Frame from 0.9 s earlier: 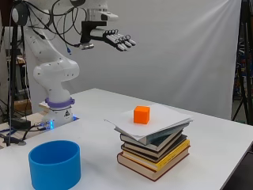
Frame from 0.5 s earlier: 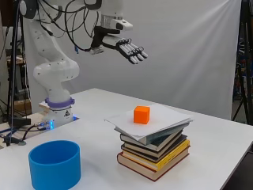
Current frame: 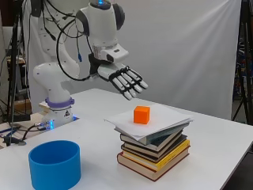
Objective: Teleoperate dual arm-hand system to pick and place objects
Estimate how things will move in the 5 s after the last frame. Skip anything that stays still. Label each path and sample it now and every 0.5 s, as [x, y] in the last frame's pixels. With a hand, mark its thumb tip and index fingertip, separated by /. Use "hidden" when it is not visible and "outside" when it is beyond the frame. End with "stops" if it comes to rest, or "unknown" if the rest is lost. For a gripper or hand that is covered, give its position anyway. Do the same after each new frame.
orange cube: [142, 115] [142, 115] [142, 115] [139, 113] [132, 72] [95, 101] [64, 126] [60, 137] [56, 165] stops
five-fingered robot hand: [136, 78]/[147, 87] [149, 91]/[162, 97] [146, 97]/[157, 102] [143, 108]/[147, 112] [135, 66]/[139, 67] [101, 93]/[97, 100] [73, 115]/[63, 128] [72, 117]/[58, 132] [84, 98]/[59, 117] [104, 62]/[91, 69] [121, 35]/[123, 31]

